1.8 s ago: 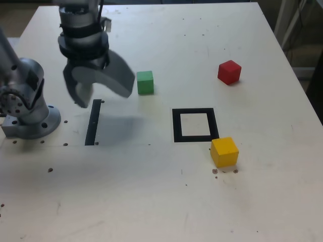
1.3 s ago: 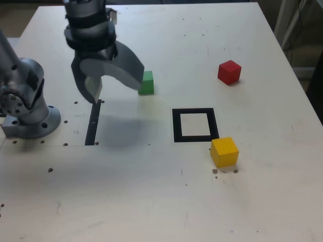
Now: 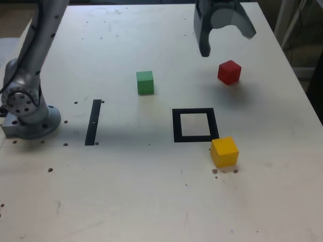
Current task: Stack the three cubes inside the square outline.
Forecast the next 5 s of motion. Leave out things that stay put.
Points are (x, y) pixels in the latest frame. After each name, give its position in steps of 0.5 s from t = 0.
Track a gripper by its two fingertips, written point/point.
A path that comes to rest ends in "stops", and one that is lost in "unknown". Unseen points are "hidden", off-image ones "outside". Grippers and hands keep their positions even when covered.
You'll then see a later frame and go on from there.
red cube: (230, 72) (230, 72) (230, 72) (230, 72) (229, 72) (230, 71) (225, 74) (209, 85) (198, 104) (193, 112) (194, 115)
gray robot gripper: (205, 55)/(251, 37) (213, 72)/(253, 55) (216, 80)/(252, 63) (221, 81)/(252, 66) (225, 81)/(249, 70) (226, 79)/(246, 71) (218, 82)/(240, 75) (198, 92)/(224, 88) (186, 111)/(212, 108) (181, 119)/(208, 117) (183, 123)/(209, 120)

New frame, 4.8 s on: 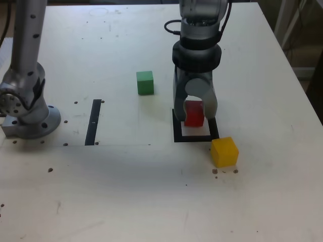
yellow cube: (225, 152) (225, 152) (225, 152) (225, 152) (225, 152) (225, 152) (225, 152) (225, 152) (226, 152) (224, 142) (216, 117)
gray robot gripper: (182, 120)/(208, 118) (184, 126)/(210, 124) (182, 120)/(215, 114) (178, 121)/(224, 106) (188, 136)/(236, 119) (198, 151)/(248, 131) (207, 163)/(258, 143) (211, 166)/(256, 149) (213, 165)/(250, 152) (211, 155)/(243, 145) (202, 129)/(235, 121)

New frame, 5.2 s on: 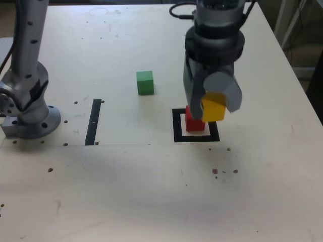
yellow cube: (213, 107) (199, 89) (194, 96) (195, 101) (195, 106) stops
gray robot gripper: (198, 118)/(232, 111) (184, 99)/(217, 94) (180, 106)/(211, 101) (181, 110)/(213, 104) (181, 113)/(216, 107) (166, 97)/(208, 86) (141, 82)/(186, 67) (125, 78)/(168, 62) (128, 85)/(166, 73) (132, 91)/(164, 81) (135, 92)/(163, 86)

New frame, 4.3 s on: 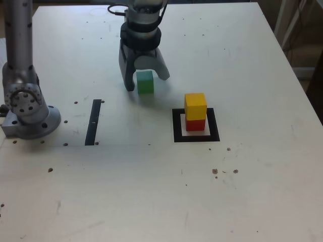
green cube: (145, 83) (146, 84) (147, 85) (158, 60) (176, 49) (186, 67) (194, 84) (195, 91) stops
gray robot gripper: (131, 90)/(165, 79) (133, 92)/(163, 84) (136, 93)/(161, 89) (146, 70)/(175, 66) (162, 62)/(196, 54) (172, 79)/(205, 74) (179, 95)/(213, 92) (181, 102)/(213, 99) (181, 103)/(214, 100) (182, 95)/(221, 88) (145, 94)/(188, 83)

